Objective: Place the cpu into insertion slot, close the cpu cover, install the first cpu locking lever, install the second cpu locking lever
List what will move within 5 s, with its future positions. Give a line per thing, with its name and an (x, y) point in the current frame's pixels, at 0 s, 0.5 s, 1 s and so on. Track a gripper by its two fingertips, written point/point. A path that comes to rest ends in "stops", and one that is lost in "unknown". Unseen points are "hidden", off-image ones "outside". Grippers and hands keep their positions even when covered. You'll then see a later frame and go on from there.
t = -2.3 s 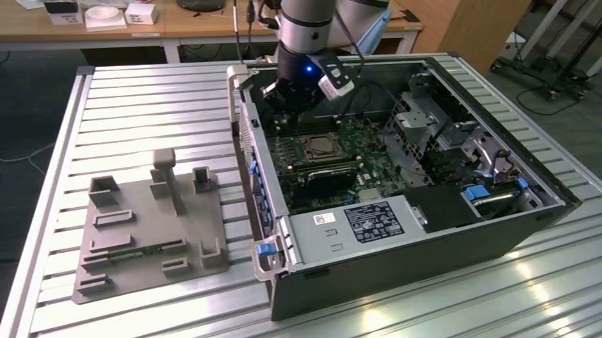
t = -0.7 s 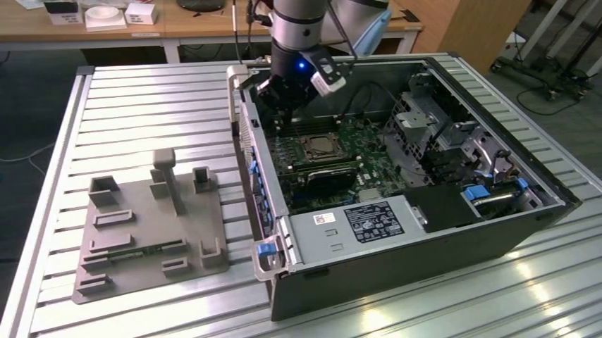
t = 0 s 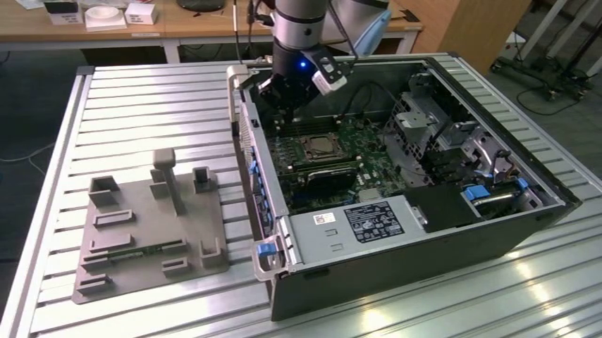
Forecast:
metal CPU locking lever: (295, 128) (299, 127) (305, 126) (313, 128) stops
gripper: (289, 123)/(289, 123) (293, 122)/(293, 122) (298, 121)/(298, 121) (303, 121)/(303, 121) (305, 121)/(305, 121) (305, 121)/(305, 121) (306, 121)/(305, 122) (307, 123)/(307, 123) (310, 123)/(309, 123) stops

